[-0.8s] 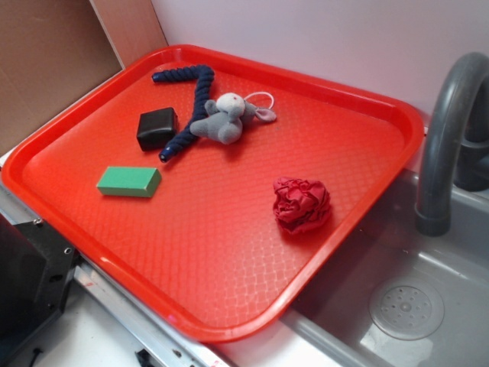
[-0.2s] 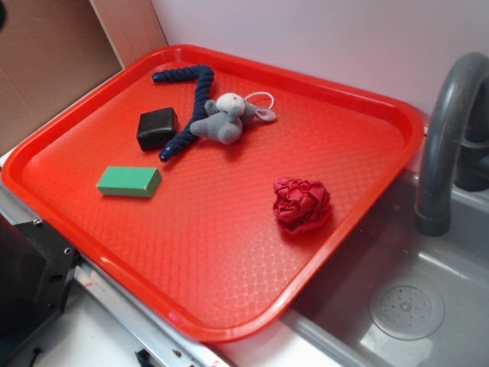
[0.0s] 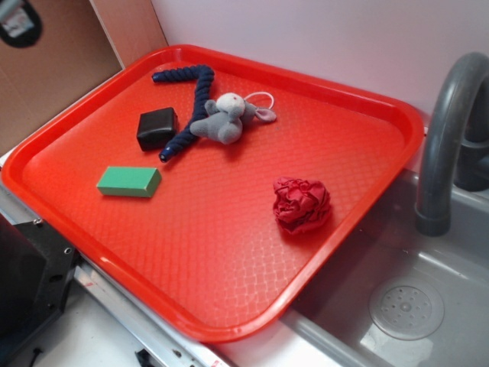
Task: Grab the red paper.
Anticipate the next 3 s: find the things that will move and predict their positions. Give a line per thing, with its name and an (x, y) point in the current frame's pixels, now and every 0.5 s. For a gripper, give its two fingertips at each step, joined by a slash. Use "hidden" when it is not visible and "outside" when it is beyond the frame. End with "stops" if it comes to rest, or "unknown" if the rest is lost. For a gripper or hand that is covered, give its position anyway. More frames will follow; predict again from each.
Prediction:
crumpled red paper: (302, 205) (302, 205) (302, 205) (302, 205) (309, 205) (285, 162) (260, 118)
robot's right gripper: (8, 4)/(30, 31) (151, 25)/(141, 75) (270, 84)/(227, 138) (308, 158)/(264, 204) (328, 198)/(289, 237) (332, 206)/(300, 238) (284, 155)/(266, 187)

